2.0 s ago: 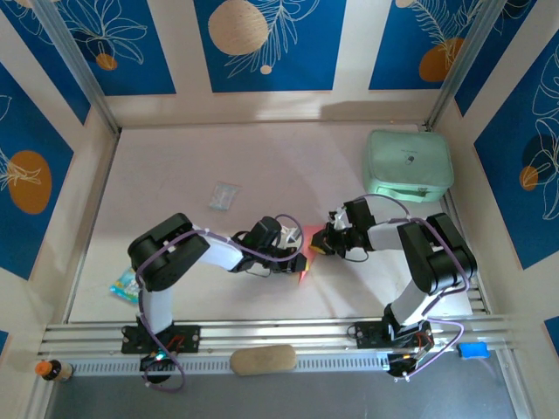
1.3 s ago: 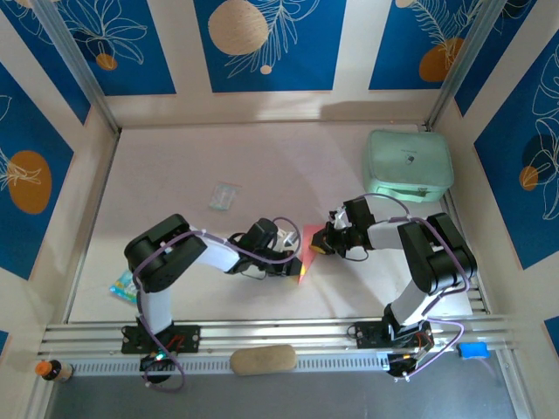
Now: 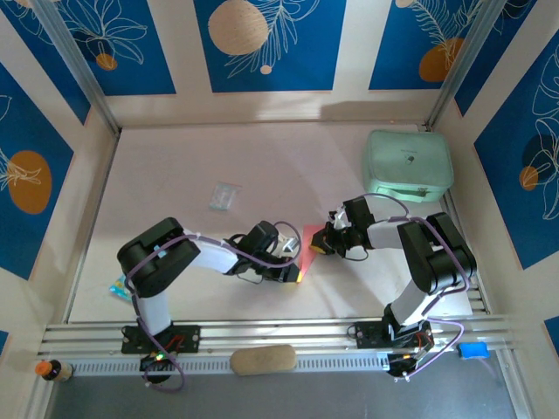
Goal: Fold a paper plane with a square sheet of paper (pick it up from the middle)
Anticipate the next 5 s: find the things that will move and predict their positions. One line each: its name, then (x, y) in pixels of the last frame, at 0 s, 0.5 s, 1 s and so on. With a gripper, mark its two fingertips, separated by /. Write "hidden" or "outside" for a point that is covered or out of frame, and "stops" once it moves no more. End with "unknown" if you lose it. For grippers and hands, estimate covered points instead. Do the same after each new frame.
pink paper plane: (309, 249) (309, 249) (309, 249) (309, 249) (309, 249) (308, 249) (307, 249) (306, 251) (304, 254) (301, 258) (301, 258)
robot's left gripper: (300, 281)/(300, 281) (293, 286)/(294, 286) (310, 266)/(310, 266) (317, 263)/(317, 263) (308, 270)/(308, 270) (296, 277)/(296, 277) (288, 280)/(288, 280) (308, 259)/(308, 259) (308, 258)/(308, 258) (301, 269)/(301, 269) (300, 269)/(300, 269)

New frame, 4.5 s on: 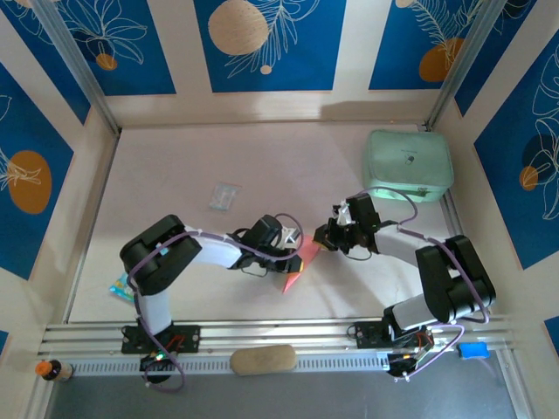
robot's left gripper: (301, 269)/(301, 269) (300, 269)/(300, 269) (300, 270)/(300, 270) (300, 270)/(300, 270) (301, 269)/(301, 269) (301, 269)/(301, 269) (301, 269)/(301, 269) (297, 271)/(297, 271) (312, 254)/(312, 254) (311, 263)/(311, 263) (303, 267)/(305, 267)
robot's right gripper: (313, 240)/(314, 240) (308, 250)/(308, 250) (305, 256)/(305, 256) (311, 251)/(311, 251) (318, 244)/(318, 244) (331, 233)/(331, 233) (318, 234)/(318, 234) (315, 244)/(315, 244) stops

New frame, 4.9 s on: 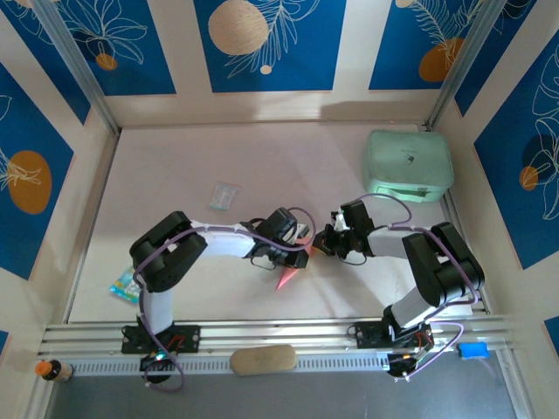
robot's left gripper: (305, 266)/(306, 266) (294, 274)/(296, 275) (284, 279)/(287, 280) (287, 280)/(289, 281) (284, 280)/(285, 281) (298, 260)/(299, 260) (297, 264)/(297, 264) (296, 264)/(296, 264) (295, 258)/(297, 258) (281, 248)/(288, 247) (275, 261)/(282, 260)
robot's right gripper: (314, 245)/(314, 245) (314, 245)/(314, 245) (314, 245)/(314, 245) (314, 245)/(314, 245) (314, 245)/(314, 245) (313, 244)/(313, 244) (313, 241)/(314, 241) (321, 233)/(322, 233) (321, 232)/(325, 235) (311, 249)/(316, 252) (302, 253)/(307, 256)

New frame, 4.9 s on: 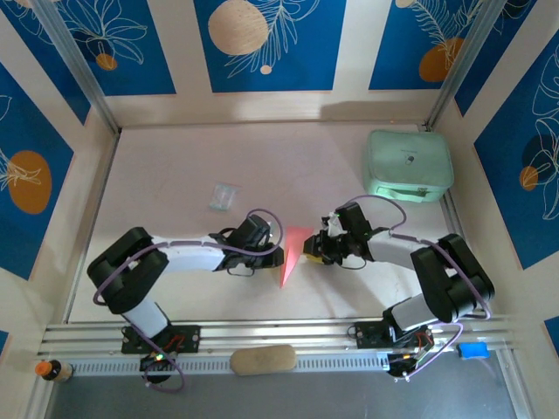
pink paper plane: (294, 250) (294, 250) (294, 250) (294, 250) (295, 250) (295, 250) (285, 241) (278, 243) stops
robot's left gripper: (274, 260)/(281, 259) (277, 261)/(283, 260) (278, 257)/(285, 256) (280, 261)/(286, 260) (286, 263)/(290, 263) (289, 265)/(290, 264) (283, 253)/(284, 253) (273, 252)/(274, 252) (273, 256)/(273, 256) stops
robot's right gripper: (303, 252)/(308, 255) (300, 254)/(304, 257) (298, 257)/(303, 259) (298, 256)/(302, 259) (297, 257)/(300, 259) (296, 256)/(299, 258) (297, 250)/(302, 253) (292, 247)/(298, 252) (282, 240)/(289, 244) (283, 246)/(287, 248) (287, 251)/(287, 251)

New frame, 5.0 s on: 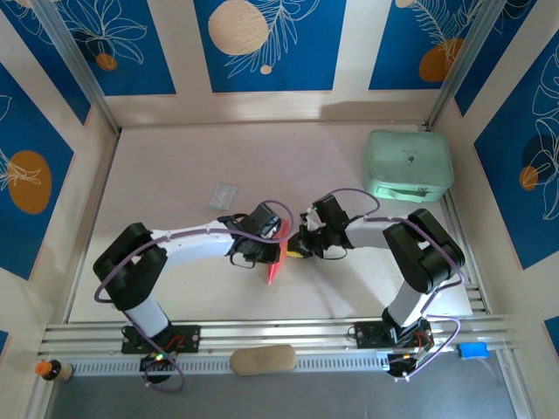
pink paper plane: (278, 246) (278, 246) (277, 247) (276, 247) (270, 244) (265, 242) (265, 242) (266, 241) (270, 236) stops
robot's left gripper: (272, 258)/(275, 258) (273, 259)/(277, 260) (273, 261)/(277, 262) (273, 261)/(275, 261) (265, 252)/(265, 252) (261, 256)/(262, 257) (260, 257)/(263, 257) (259, 256)/(266, 257) (261, 252)/(271, 253) (260, 251)/(271, 252) (259, 244)/(271, 244)
robot's right gripper: (287, 251)/(287, 251) (287, 251)/(287, 251) (287, 251)/(287, 251) (287, 250)/(288, 251) (297, 244)/(300, 246) (299, 247)/(303, 250) (299, 247)/(303, 250) (300, 248)/(303, 250) (305, 245)/(309, 248) (309, 242)/(313, 245) (321, 236)/(325, 239)

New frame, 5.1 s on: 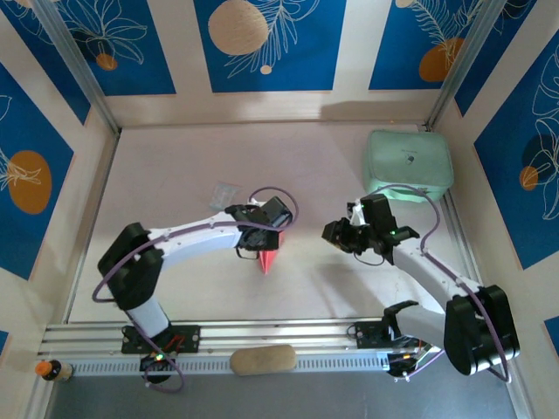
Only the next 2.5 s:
robot's left gripper: (258, 241)/(270, 241) (209, 223)/(234, 222) (150, 213)/(183, 207) (151, 210)/(183, 209) (159, 205)/(189, 204) (162, 202)/(192, 202)
robot's right gripper: (323, 235)/(329, 239) (351, 204)/(367, 209) (359, 204)/(378, 205) (353, 200)/(380, 199) (355, 196)/(384, 196) (355, 196)/(384, 196)

